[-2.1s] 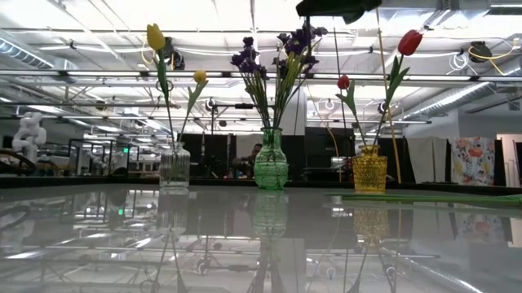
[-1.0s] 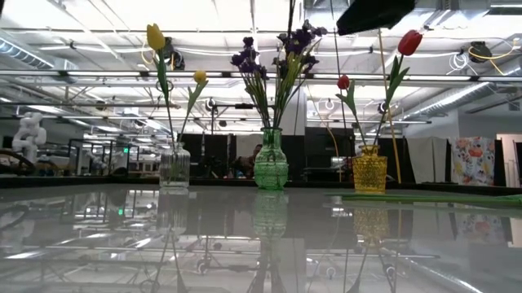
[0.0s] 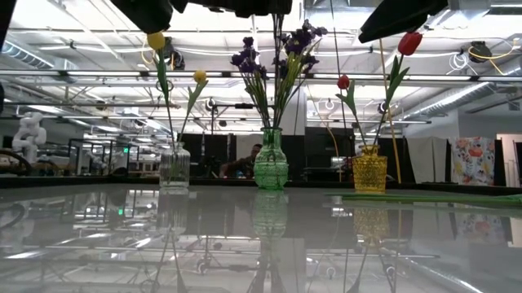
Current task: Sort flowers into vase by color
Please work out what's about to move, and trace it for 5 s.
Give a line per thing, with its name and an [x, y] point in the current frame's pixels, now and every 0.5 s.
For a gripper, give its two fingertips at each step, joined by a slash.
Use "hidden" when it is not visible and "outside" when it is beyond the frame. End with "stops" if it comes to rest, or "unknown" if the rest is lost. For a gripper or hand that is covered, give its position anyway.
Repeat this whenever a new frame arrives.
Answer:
purple flower bunch: [277, 41] [277, 46] [277, 52] [275, 58] [271, 64] stops
robot's left gripper: [282, 1]/[282, 1] [286, 23]/[286, 23] [283, 34]/[284, 34] [276, 47]/[279, 48] [272, 53]/[278, 53] [267, 53]/[278, 54] [262, 50]/[283, 53] [244, 43]/[278, 48] [231, 30]/[269, 27] outside outside
robot's right gripper: [362, 32]/[360, 41] [362, 32]/[360, 41] [362, 32]/[360, 41] [362, 32]/[360, 41] [362, 32]/[360, 41] [362, 32]/[360, 41] [362, 32]/[360, 41] [362, 32]/[360, 41] [362, 31]/[359, 40] [395, 62]/[387, 69] outside/[511, 150]

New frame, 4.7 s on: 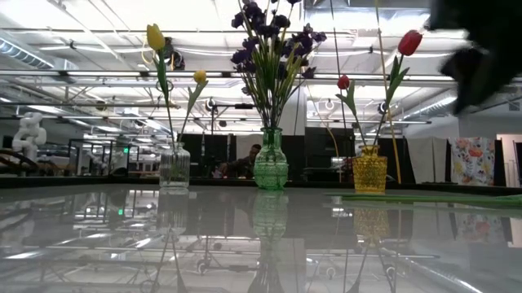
red tulip: [440, 198] [440, 198] [440, 198] [447, 185] [463, 116] [453, 71] [450, 45] [448, 45] [421, 61] hidden hidden
robot's left gripper: outside outside [283, 2]/outside [291, 14]/outside [327, 27]/[342, 3] [306, 59]/[318, 50] [297, 73]/[305, 64] [300, 68]/[303, 66] [283, 76]/[283, 76] [215, 24]/[215, 24] outside
robot's right gripper: [464, 104]/[447, 112] outside/[510, 170] outside outside outside [477, 57]/[477, 57] [448, 48]/[447, 48] [445, 52]/[445, 52] [440, 49]/[424, 57] outside/[437, 20] outside

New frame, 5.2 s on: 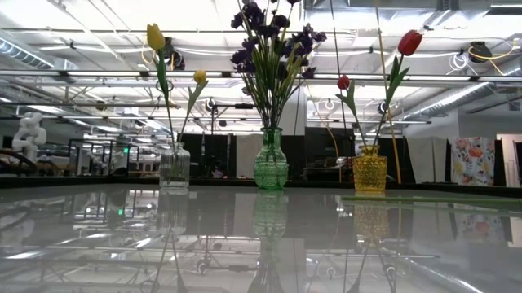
red tulip: hidden hidden hidden hidden hidden hidden [356, 45] [354, 57] [352, 70] [353, 77] [353, 85]
robot's left gripper: outside outside outside outside [262, 33]/[271, 26] [269, 23]/[278, 11] [272, 18]/[281, 4] stops
robot's right gripper: outside outside outside outside outside outside [348, 25]/[348, 25] [345, 54]/[345, 54] [346, 70]/[346, 70] [346, 77]/[349, 77] [342, 63]/[351, 62]

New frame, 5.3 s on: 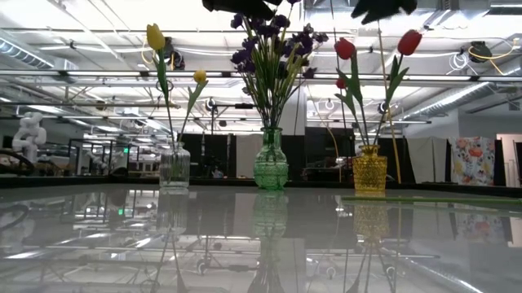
yellow tulip: [447, 201] [447, 201] [447, 201] [447, 201] [447, 201] [447, 201] [448, 199] [448, 197] [446, 197] [439, 200] [415, 176]
robot's left gripper: [272, 17]/[280, 3] outside [391, 67]/[408, 62] [390, 171]/[405, 178] [382, 182]/[394, 188] [367, 203]/[374, 205] [366, 210]/[366, 210] [294, 201]/[294, 200] [295, 183]/[297, 183] [391, 153]/[407, 154] [423, 201]/[446, 208]
robot's right gripper: [350, 23]/[359, 28] outside outside outside outside outside outside outside outside outside outside

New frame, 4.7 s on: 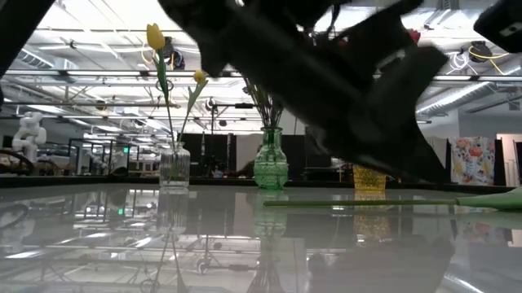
yellow tulip: [436, 201] [401, 160] [365, 118] [336, 85] hidden hidden hidden hidden hidden [304, 29] [301, 36]
robot's left gripper: [419, 175]/[441, 178] [422, 201]/[438, 206] [403, 180]/[404, 180] [280, 57]/[280, 57] outside outside outside outside outside outside outside
robot's right gripper: outside outside outside/[513, 41] outside outside outside outside outside outside outside outside

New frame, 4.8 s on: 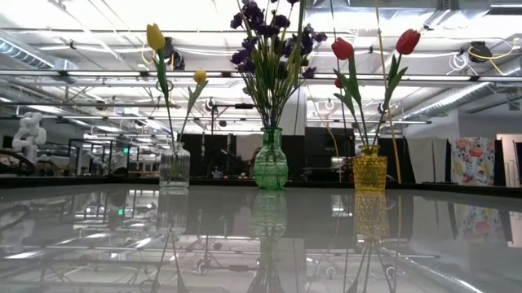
yellow tulip: [300, 34] [303, 39] [303, 39] [256, 30] [208, 20] [181, 21] [184, 36] [187, 50] [182, 67] [181, 79] [182, 82]
robot's left gripper: outside outside outside outside outside outside outside [190, 32]/[190, 32] [184, 56]/[184, 55] [185, 68]/[185, 67] [186, 70]/[186, 70]

